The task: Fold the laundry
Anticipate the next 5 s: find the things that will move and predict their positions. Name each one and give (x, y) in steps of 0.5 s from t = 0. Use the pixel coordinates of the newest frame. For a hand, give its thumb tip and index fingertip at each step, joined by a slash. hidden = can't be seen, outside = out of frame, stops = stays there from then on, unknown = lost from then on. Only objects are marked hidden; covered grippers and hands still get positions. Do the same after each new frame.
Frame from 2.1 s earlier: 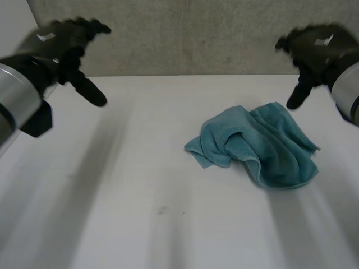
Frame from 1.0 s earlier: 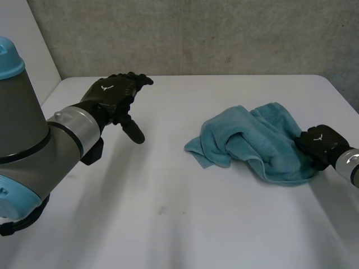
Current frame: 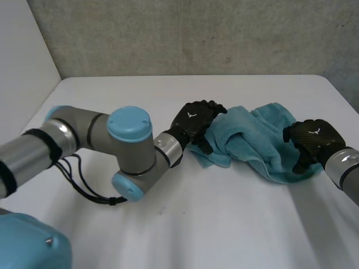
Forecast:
teal towel: (257, 142) (256, 142) (178, 159) (179, 173) (172, 173) (173, 168) (185, 158) (196, 147) (198, 146) (201, 136) (209, 132)
left robot hand: (210, 151)/(225, 112) (211, 129)/(218, 115) (135, 87)/(142, 69) (134, 129)/(148, 94) (120, 167)/(130, 126) (124, 193)/(131, 150) (154, 200)/(159, 159) (183, 208)/(187, 169) (195, 214)/(200, 178) (181, 203)/(183, 180) (131, 158)/(136, 149)
right robot hand: (297, 170)/(286, 140) (297, 172)/(286, 142) (307, 163)/(296, 128) (292, 175)/(279, 141) (255, 176)/(243, 154) (232, 161)/(220, 145) (229, 122)/(218, 104) (226, 83)/(217, 63) (229, 83)/(220, 65) (242, 61)/(234, 46) (270, 76)/(265, 62)

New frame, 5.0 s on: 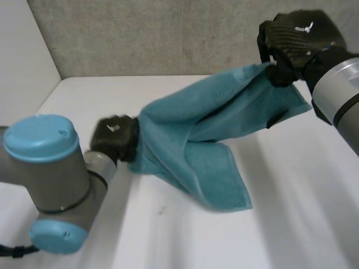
teal towel: (209, 132) (209, 150) (206, 152) (216, 138) (213, 147) (208, 163) (209, 162) (210, 163) (205, 139) (187, 50) (184, 129)
left robot hand: (131, 158)/(136, 149) (173, 201)/(180, 165) (180, 190)/(185, 170) (157, 136)/(161, 122) (115, 112)/(124, 90) (114, 161)/(123, 125) (111, 180)/(107, 145) (105, 180)/(101, 149) (116, 176)/(110, 160) outside (88, 160)/(94, 146)
right robot hand: (270, 76)/(265, 62) (274, 100)/(268, 86) (269, 110)/(263, 96) (295, 100)/(288, 87) (299, 117)/(291, 104) (283, 135)/(276, 123) (286, 129)/(279, 117) (288, 130)/(281, 118) (287, 134)/(280, 122) outside (287, 153)/(276, 131)

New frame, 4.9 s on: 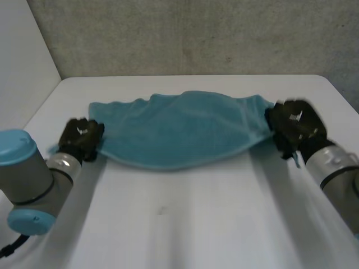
teal towel: (184, 128) (186, 131) (189, 134) (186, 154) (181, 144) (181, 142) (181, 142) (181, 142) (220, 147) (228, 150) (198, 150)
left robot hand: (92, 156)/(99, 143) (69, 164)/(74, 151) (48, 148)/(54, 134) (67, 158)/(76, 141) (87, 129)/(99, 97) (86, 114)/(96, 70) (85, 143)/(89, 95) (87, 155)/(88, 106) (88, 158)/(90, 109) (92, 159)/(95, 109) (97, 160)/(102, 110)
right robot hand: (283, 151)/(271, 128) (304, 156)/(297, 141) (319, 152)/(311, 141) (305, 151)/(296, 137) (285, 127)/(274, 99) (291, 126)/(281, 91) (302, 153)/(293, 126) (308, 157)/(301, 141) outside outside (188, 154)/(167, 112)

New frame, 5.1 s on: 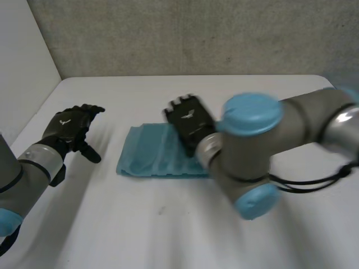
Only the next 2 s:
teal towel: (192, 150) (191, 149) (210, 150) (213, 154) (197, 159)
left robot hand: (98, 160)/(104, 110) (124, 163)/(134, 117) (120, 159)/(132, 113) (135, 149)/(148, 100) (166, 141)/(178, 90)
right robot hand: (188, 154)/(167, 112) (250, 170)/(241, 140) (281, 152)/(275, 134) (268, 138)/(260, 110) (222, 139)/(209, 90)

